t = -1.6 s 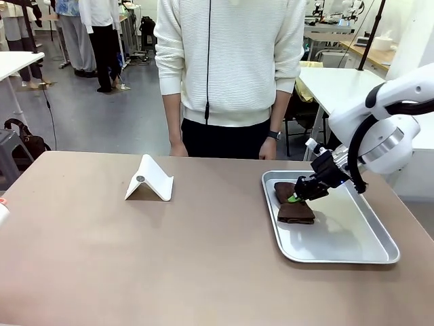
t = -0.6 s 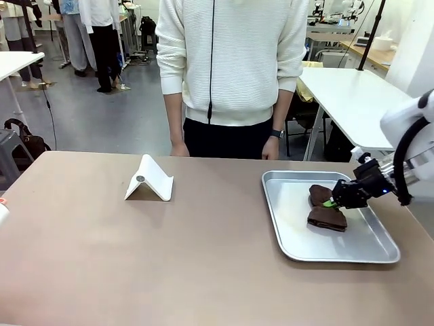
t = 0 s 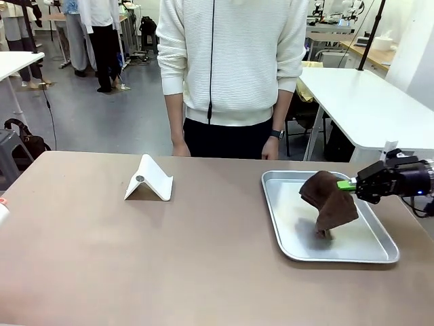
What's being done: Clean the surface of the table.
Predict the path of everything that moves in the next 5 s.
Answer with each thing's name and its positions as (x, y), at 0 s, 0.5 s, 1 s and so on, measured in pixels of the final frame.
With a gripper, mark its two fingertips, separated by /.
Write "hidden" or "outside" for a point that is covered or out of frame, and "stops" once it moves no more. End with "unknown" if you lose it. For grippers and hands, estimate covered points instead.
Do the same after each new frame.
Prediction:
brown cloth: (330, 200) (345, 190) (360, 179) (370, 173) (370, 173) (370, 173) (333, 151) (292, 154) (254, 178) (224, 198) (227, 198)
lint roller with black handle: (1, 211) (1, 211) (1, 211) (1, 211) (1, 211) (1, 211) (10, 182) (50, 164) (107, 158) (154, 155) (159, 165)
robot's left gripper: outside outside outside outside outside outside outside (11, 126)/(14, 138) (100, 133)/(96, 141) (143, 138)/(137, 143) (147, 147)/(141, 152)
robot's right gripper: (337, 188)/(337, 187) (360, 166)/(361, 164) (385, 150)/(386, 147) (381, 152)/(382, 150) (381, 152)/(382, 150) (381, 152)/(382, 150) (352, 131)/(353, 129) (276, 113)/(276, 111) (229, 159)/(228, 157) (236, 191)/(235, 190) (239, 190)/(238, 189)

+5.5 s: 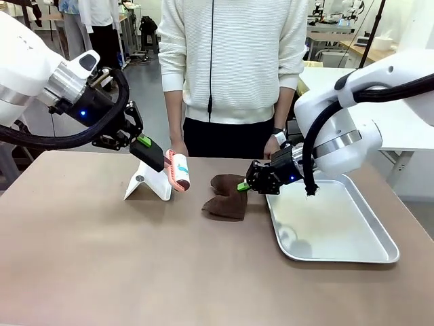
lint roller with black handle: (161, 163) (160, 164) (158, 165) (157, 166) (157, 168) (157, 170) (158, 170) (156, 170) (154, 171) (163, 175) (180, 181)
robot's left gripper: (150, 145)/(144, 150) (151, 133)/(145, 138) (154, 140)/(148, 143) (151, 146)/(144, 148) (150, 147)/(143, 150) (151, 150)/(145, 152) (152, 151)/(146, 154) (154, 147)/(140, 154) (152, 135)/(125, 147) (147, 128)/(121, 143) (131, 128)/(110, 148)
robot's right gripper: (239, 190)/(238, 189) (238, 193)/(237, 192) (242, 192)/(241, 191) (238, 195)/(237, 194) (237, 196)/(236, 196) (236, 197)/(235, 196) (236, 199)/(235, 198) (244, 204)/(227, 193) (245, 205)/(226, 192) (243, 199)/(221, 183) (245, 194)/(229, 172)

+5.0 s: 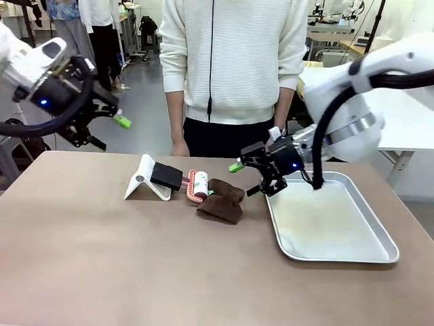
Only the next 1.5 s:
robot's left gripper: (131, 128)/(110, 148) (102, 141)/(88, 165) (64, 151)/(70, 180) (64, 149)/(70, 177)
robot's right gripper: (245, 194)/(229, 172) (277, 200)/(275, 172) (312, 190)/(319, 162) (310, 191)/(317, 163)

